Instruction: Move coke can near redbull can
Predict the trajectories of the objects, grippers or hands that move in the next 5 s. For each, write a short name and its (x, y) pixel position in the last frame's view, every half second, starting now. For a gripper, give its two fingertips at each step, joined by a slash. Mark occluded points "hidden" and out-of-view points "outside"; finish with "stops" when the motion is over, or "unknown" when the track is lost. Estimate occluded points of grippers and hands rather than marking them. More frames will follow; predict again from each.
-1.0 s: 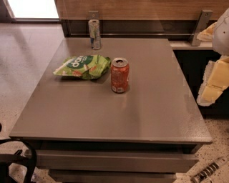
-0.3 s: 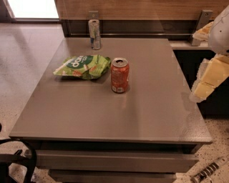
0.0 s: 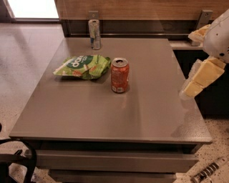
red coke can: (120, 75) (120, 75) (120, 75) (120, 75) (120, 75) (120, 75) (120, 75) (120, 74) (119, 73) (120, 71) (125, 65)
robot gripper: (183, 95)/(189, 36) (159, 91)/(175, 39) (143, 89)/(164, 43) (131, 89)/(154, 48) (118, 89)/(144, 53) (115, 89)/(142, 54) (110, 85)/(132, 58) (108, 79)/(124, 62) (109, 76)/(121, 64) (110, 75)/(122, 62) (116, 68)/(127, 56)

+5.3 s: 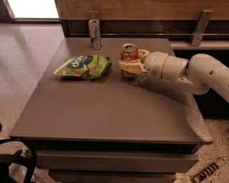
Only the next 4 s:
red coke can: (129, 60) (134, 52) (139, 43) (139, 37) (130, 35) (120, 33) (112, 35) (110, 39) (109, 40)
robot gripper: (120, 64)/(131, 51) (125, 55)/(136, 43) (131, 45)/(141, 36) (131, 39)/(141, 30) (121, 37)/(131, 28) (111, 35)/(121, 27) (104, 37)/(114, 29) (102, 41)/(112, 33) (101, 42)/(110, 34)

